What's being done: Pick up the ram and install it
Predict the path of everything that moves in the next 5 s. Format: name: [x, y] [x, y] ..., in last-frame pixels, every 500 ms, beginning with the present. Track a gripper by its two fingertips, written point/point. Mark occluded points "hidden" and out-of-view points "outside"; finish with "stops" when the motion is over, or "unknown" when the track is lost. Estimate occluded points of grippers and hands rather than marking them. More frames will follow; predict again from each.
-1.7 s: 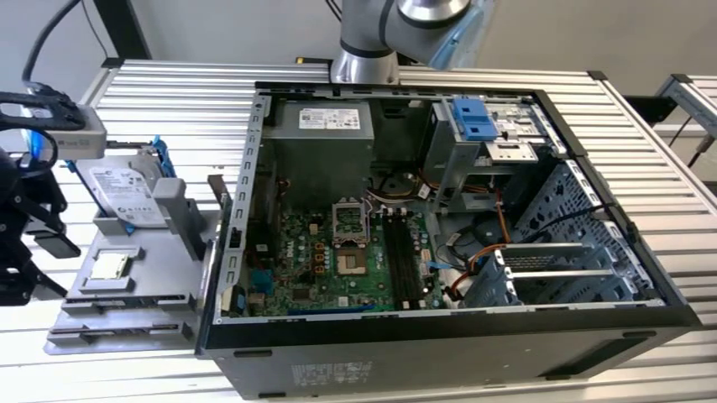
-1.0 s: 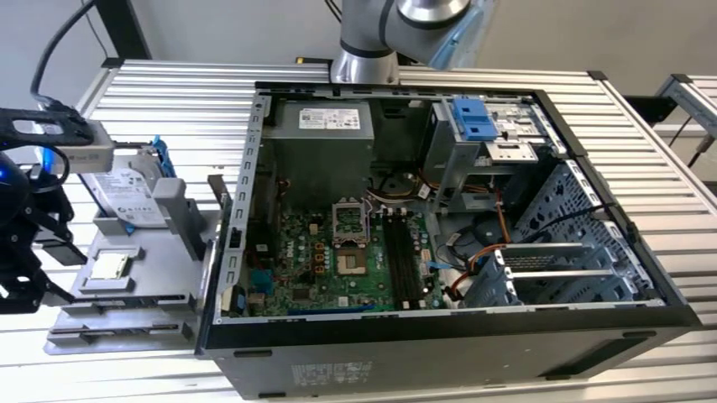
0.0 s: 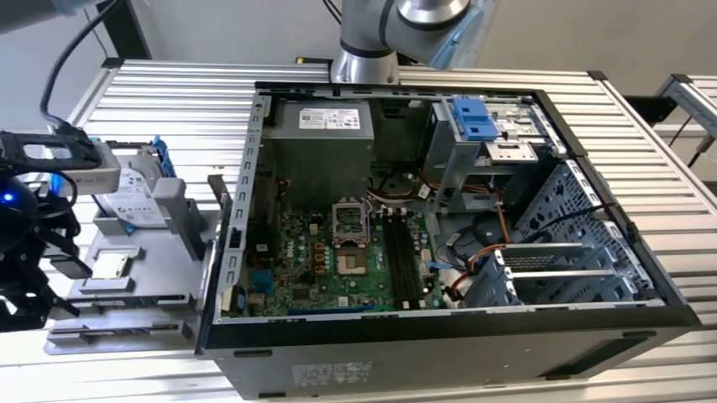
black robot gripper: [80, 313]/[91, 274] [84, 317]/[95, 278] [87, 321]/[98, 282] [91, 325]/[102, 285] [96, 328]/[106, 290] [99, 332]/[109, 294] [102, 335]/[112, 298] [105, 338]/[115, 301] [109, 341]/[119, 305] stops

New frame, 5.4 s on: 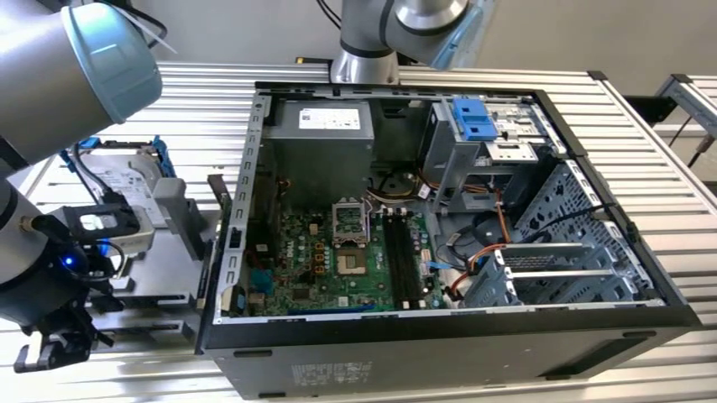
RAM stick: [118, 330] [118, 328] [118, 327] [118, 326] [117, 326] [117, 326] [115, 325] [113, 324] [110, 321] [107, 318] [104, 316]
black robot gripper: [113, 344]/[122, 308] [115, 335]/[120, 317] [116, 329]/[118, 322] [116, 329]/[118, 322] [115, 328]/[117, 322] [114, 328]/[117, 321] [112, 327]/[115, 320] [110, 326]/[112, 319] [107, 323]/[110, 317] [105, 321]/[107, 314] [102, 318]/[104, 311]

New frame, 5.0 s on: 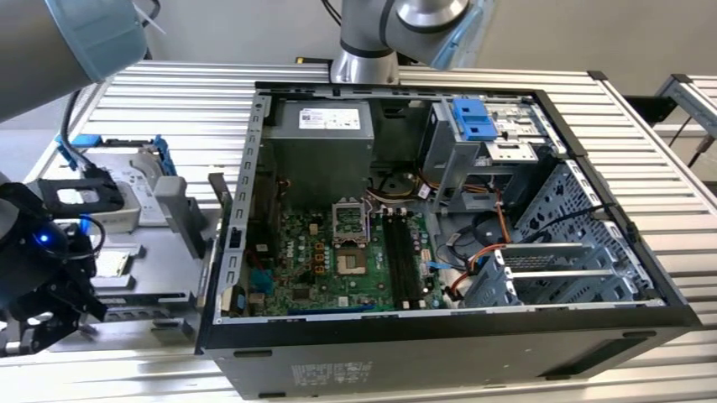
RAM stick: [104, 316] [102, 313] [100, 310] [97, 308] [95, 306] [93, 304] [91, 303] [89, 300] [85, 296] [80, 290] [74, 284]
black robot gripper: [102, 318]/[104, 311] [99, 315]/[101, 308] [96, 312]/[99, 306] [94, 310]/[96, 303] [91, 308]/[94, 301] [89, 307]/[91, 300] [86, 305]/[89, 298] [83, 303]/[87, 296] [78, 298]/[82, 291] [73, 292]/[76, 285] [66, 286]/[69, 279]

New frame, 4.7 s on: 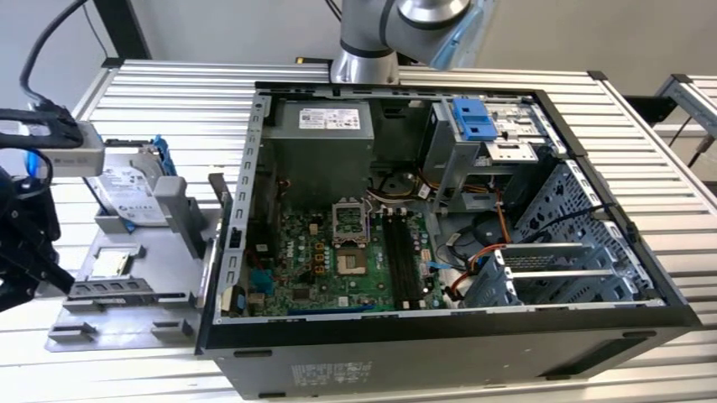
RAM stick: [78, 288] [71, 281] [64, 275] [55, 269] [47, 262] [38, 255] [30, 247] [23, 240] [19, 237] [15, 233] [11, 230]
black robot gripper: [71, 290]/[74, 283] [63, 284]/[66, 277] [54, 277]/[57, 270] [45, 271]/[49, 264] [37, 264]/[40, 258] [28, 257]/[31, 250] [17, 249]/[21, 242] [11, 244]/[15, 237] outside outside outside

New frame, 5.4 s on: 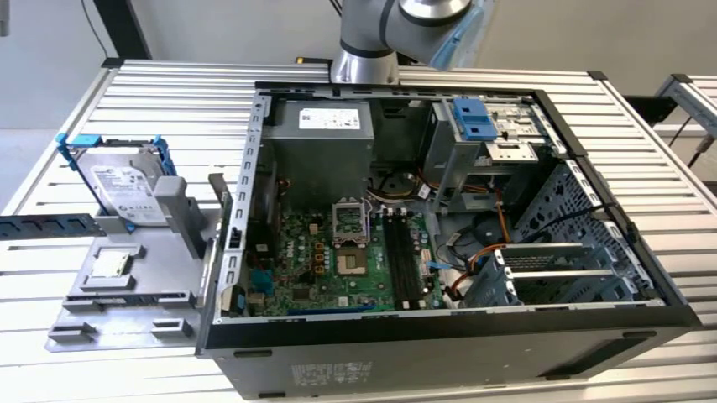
RAM stick: [8, 227] [16, 227] [28, 226] [48, 226] [73, 226] [99, 225] [128, 225] [156, 224] [179, 222] [205, 219] [236, 216]
black robot gripper: outside outside [15, 226]/[19, 219] [37, 226]/[40, 219] [65, 226]/[68, 219] [94, 225]/[97, 218] [124, 225]/[127, 218] [155, 224]/[157, 217] [181, 222]/[183, 215] [208, 219]/[210, 212] [233, 216]/[236, 209]

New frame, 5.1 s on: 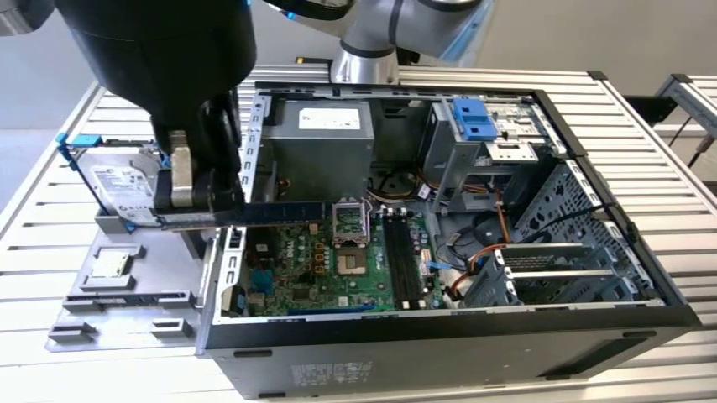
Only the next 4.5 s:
RAM stick: [242, 215] [266, 209] [290, 204] [315, 198] [345, 194] [369, 191] [397, 187] [414, 182] [431, 178] [448, 173]
black robot gripper: [239, 215]/[241, 208] [263, 209]/[264, 203] [287, 204]/[288, 197] [313, 198]/[313, 192] [345, 194]/[345, 187] [369, 191]/[369, 185] [397, 188]/[395, 182] [413, 184]/[412, 177] [430, 180]/[428, 173] [447, 175]/[445, 169]

